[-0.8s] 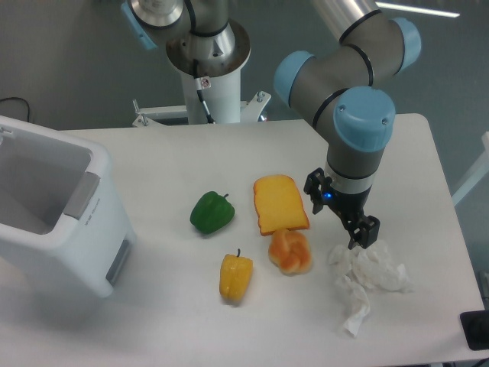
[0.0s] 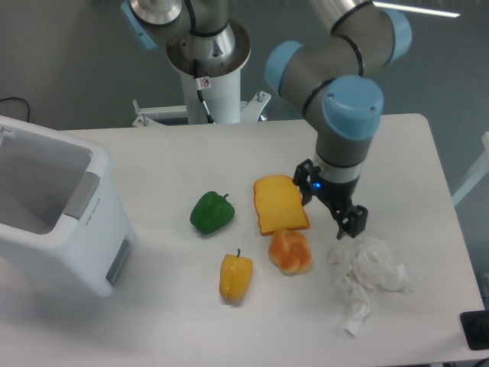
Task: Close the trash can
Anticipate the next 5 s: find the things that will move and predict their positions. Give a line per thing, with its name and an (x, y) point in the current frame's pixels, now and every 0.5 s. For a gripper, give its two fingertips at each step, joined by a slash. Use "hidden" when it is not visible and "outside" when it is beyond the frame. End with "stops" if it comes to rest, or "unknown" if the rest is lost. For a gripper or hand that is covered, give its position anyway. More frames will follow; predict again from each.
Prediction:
gripper: (341, 237)/(310, 205) (298, 217)/(265, 188) (207, 166)/(174, 140) (126, 127)/(94, 101) (79, 112)/(44, 86) (24, 99)/outside outside outside (7, 114)/outside (29, 119)/outside (59, 148)/(7, 125)

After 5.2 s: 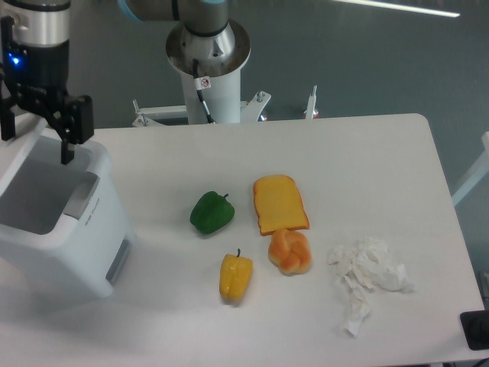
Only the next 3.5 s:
white trash can lid: (2, 144) (16, 163) (23, 171) (28, 175) stops
gripper: (68, 159)/(16, 138) (87, 181)/(35, 162) (99, 193)/(48, 176) (113, 202)/(61, 186) (118, 208)/(67, 192) (134, 199)/(79, 185) (276, 218)/(222, 209) (364, 243)/(316, 224)

